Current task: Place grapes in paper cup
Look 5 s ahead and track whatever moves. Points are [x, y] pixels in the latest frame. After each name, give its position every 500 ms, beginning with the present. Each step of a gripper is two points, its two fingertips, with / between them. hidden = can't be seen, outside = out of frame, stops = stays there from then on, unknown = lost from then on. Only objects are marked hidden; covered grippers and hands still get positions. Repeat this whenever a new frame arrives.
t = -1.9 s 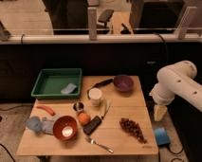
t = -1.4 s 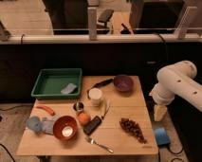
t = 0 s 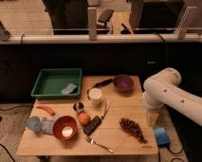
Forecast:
robot's right gripper: [149, 123]/[139, 100] [144, 126]/[133, 104] [139, 128]/[127, 106] [137, 131]/[124, 109] [136, 133]/[124, 112] [135, 135]/[124, 114] [135, 135]/[124, 114] [134, 134]/[123, 114] [133, 133]/[122, 113] [132, 132]/[122, 113] [128, 128]/[122, 115]

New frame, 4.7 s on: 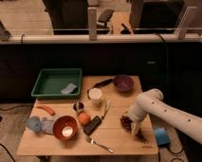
bunch of red grapes: [133, 127] [132, 126] [130, 124] [126, 118] [123, 113] [120, 107] [118, 103] [115, 100] [111, 96] [110, 94] [107, 92]
robot's right gripper: [131, 131]/[122, 113] [127, 126]/[123, 117] [125, 120]/[124, 118] [124, 115]/[123, 113] [122, 108]/[121, 105] [119, 102]/[118, 100] [116, 99]/[115, 97] [114, 95]/[112, 93] [110, 91]/[109, 89] [109, 89]/[107, 87] [106, 86]/[104, 84]

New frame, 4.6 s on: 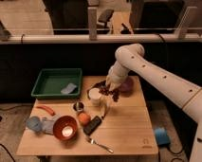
bunch of red grapes: [109, 93] [107, 92] [105, 90] [103, 89] stops
robot's right gripper: [108, 88]/[107, 86] [106, 86]/[104, 84] [103, 85]/[102, 83] [101, 85]/[100, 83] [100, 85]/[99, 83] stops

